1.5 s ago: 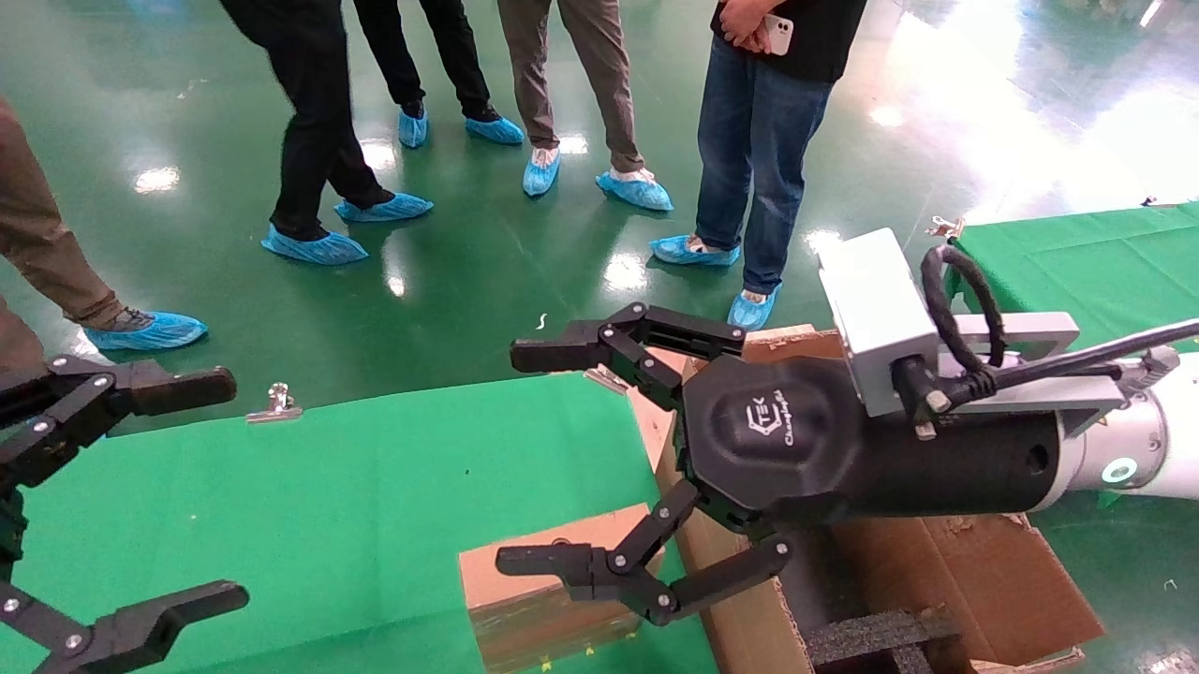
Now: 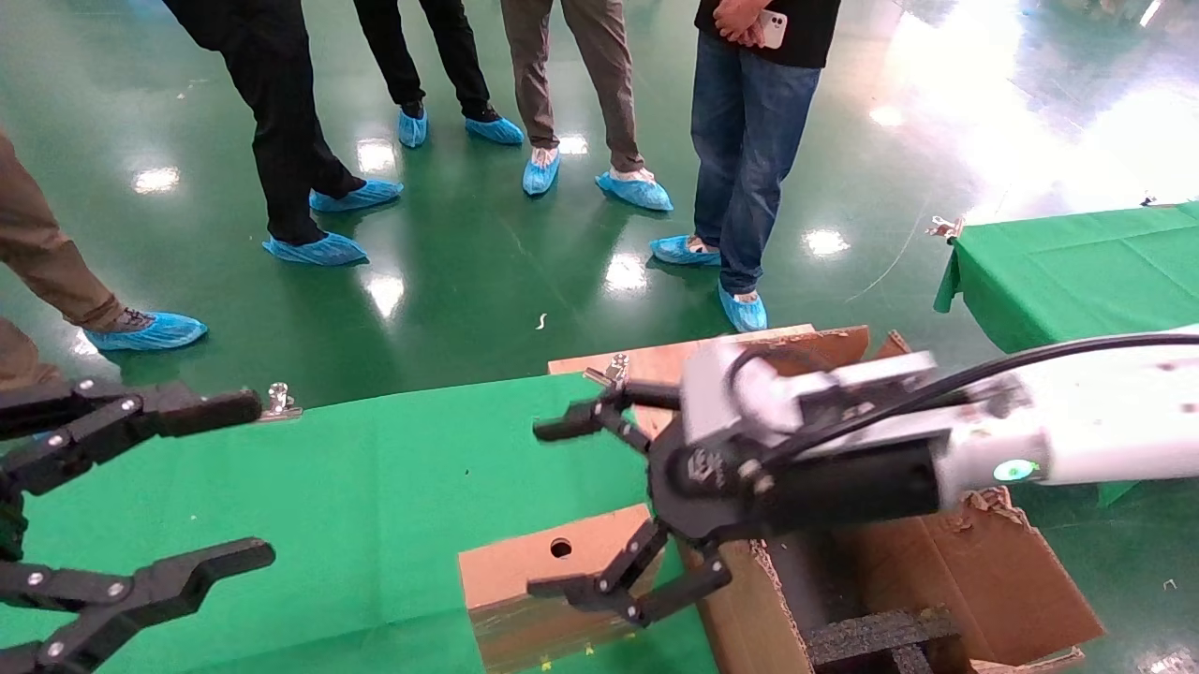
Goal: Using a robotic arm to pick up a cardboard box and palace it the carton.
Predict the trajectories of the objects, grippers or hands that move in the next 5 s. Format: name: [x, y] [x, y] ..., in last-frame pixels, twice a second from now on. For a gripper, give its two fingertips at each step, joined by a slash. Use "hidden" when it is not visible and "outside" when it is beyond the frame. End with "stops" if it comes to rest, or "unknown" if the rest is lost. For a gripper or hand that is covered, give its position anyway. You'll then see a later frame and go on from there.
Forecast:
small brown cardboard box: [560, 586] [560, 586] [560, 586] [560, 586] [560, 586] [560, 589] [555, 582] [562, 350] [622, 311] [804, 354] [907, 444]
robot's left gripper: [164, 566]/[153, 420] [183, 517]/[177, 452] [186, 491]/[185, 475] [186, 488]/[185, 477] [185, 508]/[180, 458] [169, 554]/[159, 426] [149, 587]/[137, 409] stops
robot's right gripper: [543, 570]/[544, 448] [570, 587]/[559, 490] [581, 594]/[558, 507] [592, 601]/[561, 518] [585, 597]/[559, 524] [573, 585]/[558, 541] [560, 538]/[553, 516] [572, 356]/[568, 333] [649, 287]/[648, 264] [837, 314]/[839, 292] [938, 432]/[942, 412]

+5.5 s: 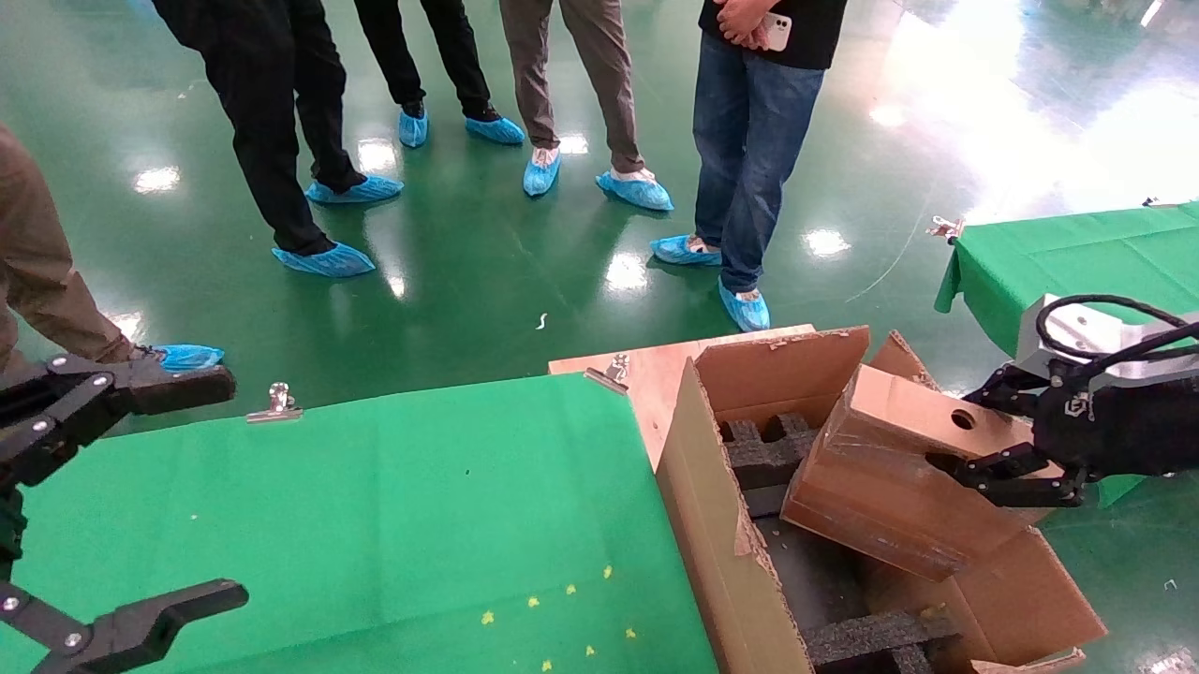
small brown cardboard box: [918, 472] [921, 461] [943, 445] [955, 470] [951, 480] [931, 486] [916, 502] [907, 517] [902, 528] stops
robot's right gripper: [935, 450]/[939, 431] [936, 430]/[946, 417] [947, 421]/[962, 414] [961, 436]/[978, 432] [952, 440]/[969, 436] [931, 448]/[946, 444] [912, 469]/[926, 465] [896, 496]/[909, 492] [888, 520]/[899, 516] [883, 530]/[893, 527] [880, 531]/[892, 527]

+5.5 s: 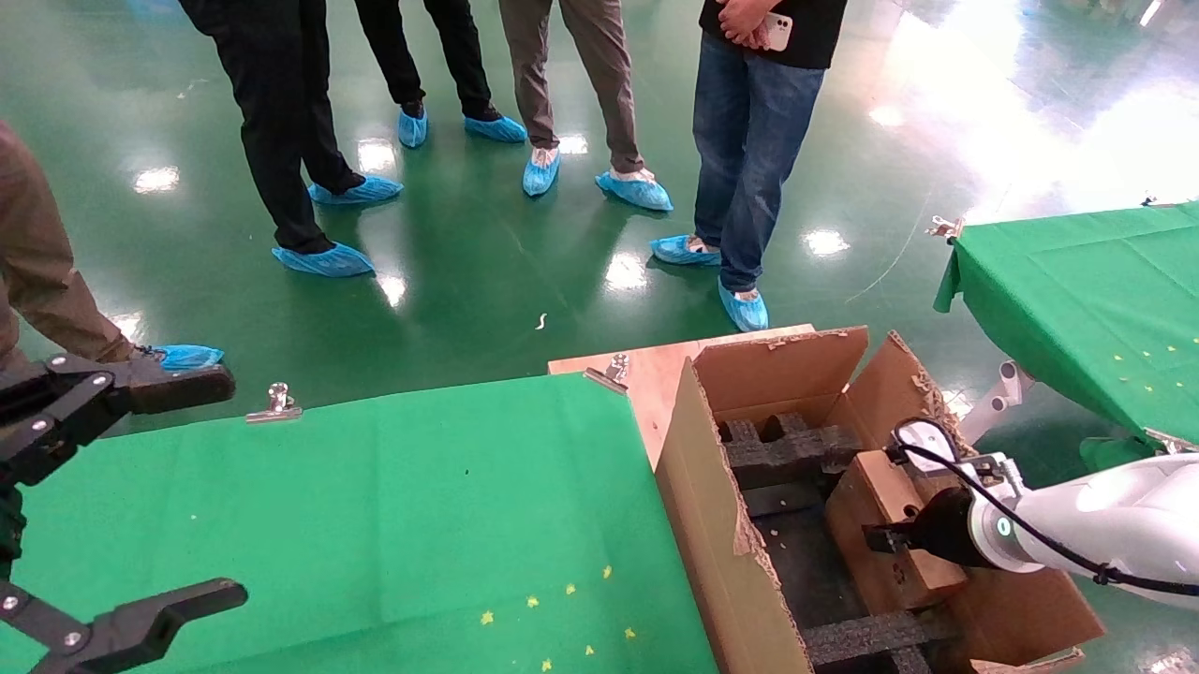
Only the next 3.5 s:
small brown cardboard box: [896, 535] [867, 556] stops
robot's right gripper: [872, 521]/[901, 511] [862, 479]/[913, 462] [794, 334]/[855, 312] [664, 236]/[726, 209] [638, 245]/[699, 216] [594, 318]/[648, 280] [541, 389]/[586, 332] [506, 452]/[536, 359]

